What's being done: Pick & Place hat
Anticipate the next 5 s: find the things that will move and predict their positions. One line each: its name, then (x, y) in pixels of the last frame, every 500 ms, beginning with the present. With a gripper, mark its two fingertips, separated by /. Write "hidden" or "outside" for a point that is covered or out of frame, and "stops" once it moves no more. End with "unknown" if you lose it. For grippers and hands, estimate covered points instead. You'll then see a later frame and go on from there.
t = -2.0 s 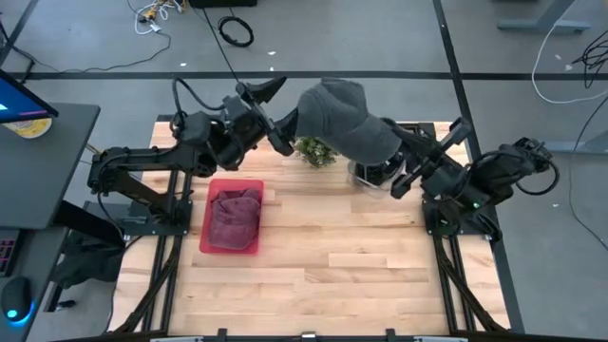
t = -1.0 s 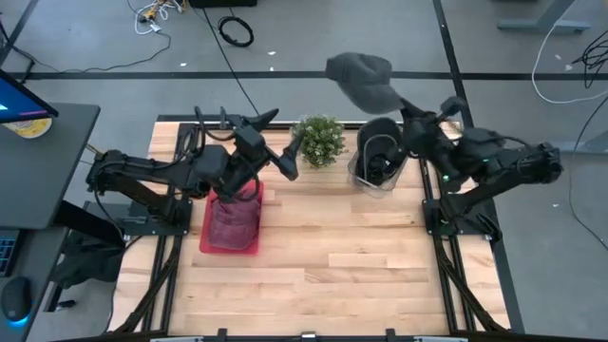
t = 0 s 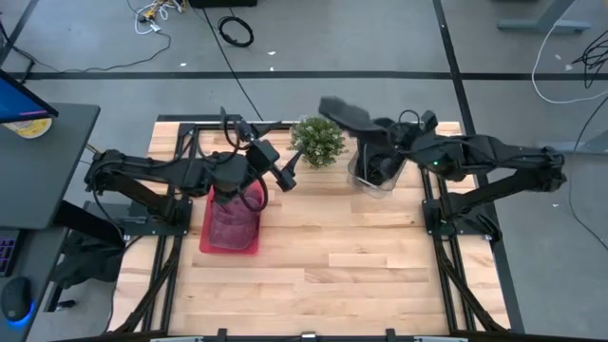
gray baseball cap: (352, 120) (366, 128) (379, 136) (383, 151) (383, 164) (383, 170) (378, 170) (377, 171) (380, 170) stops
robot's left gripper: (282, 122)/(303, 148) (284, 122)/(302, 149) (283, 118)/(303, 143) (277, 114)/(299, 137) stops
robot's right gripper: (382, 130)/(382, 129) (412, 153)/(412, 152) (408, 161)/(408, 161) (416, 148)/(416, 148) (421, 166)/(421, 165) (414, 159)/(414, 159) (398, 160)/(398, 160) (385, 165)/(385, 165) (375, 165)/(375, 165) (376, 163)/(376, 163) (387, 159)/(387, 145)

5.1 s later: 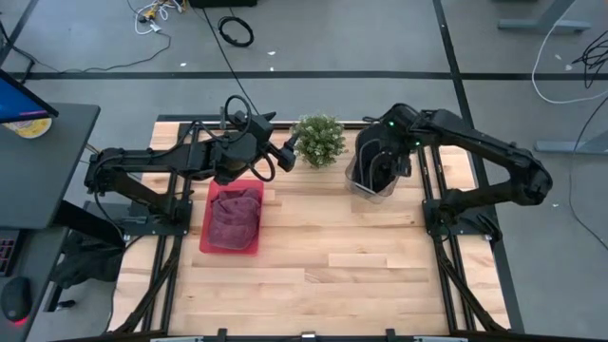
robot's left gripper: (276, 113)/(299, 132) (283, 123)/(302, 145) (299, 156)/(302, 161) (295, 186)/(295, 186) (251, 174)/(251, 174) (221, 176)/(221, 176) (217, 180)/(217, 180) (221, 179)/(221, 179) (225, 181)/(225, 182) (236, 189)/(236, 189) (237, 195)/(237, 195)
robot's right gripper: (391, 160)/(392, 144) (416, 174)/(419, 164) (409, 185)/(410, 185) (399, 189)/(399, 188) (390, 180)/(390, 180) (388, 178)/(389, 177) stops

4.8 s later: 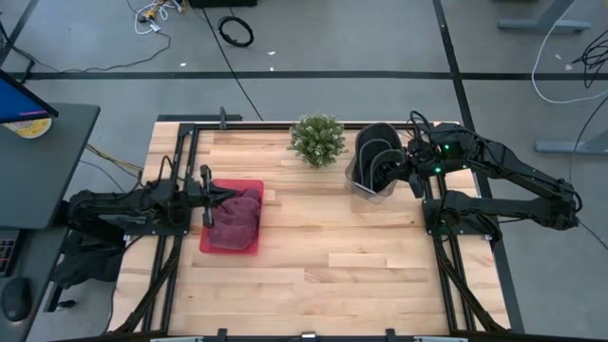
robot's left gripper: (237, 192)/(237, 192) (238, 204)/(238, 204) (237, 206)/(237, 206) (237, 194)/(237, 194) stops
robot's right gripper: (387, 176)/(387, 176) (387, 176)/(387, 176) (387, 176)/(387, 176) (386, 176)/(386, 175) (371, 200)/(371, 200) (392, 196)/(392, 196) (394, 196)/(394, 196) (386, 195)/(386, 195) (382, 207)/(382, 207) stops

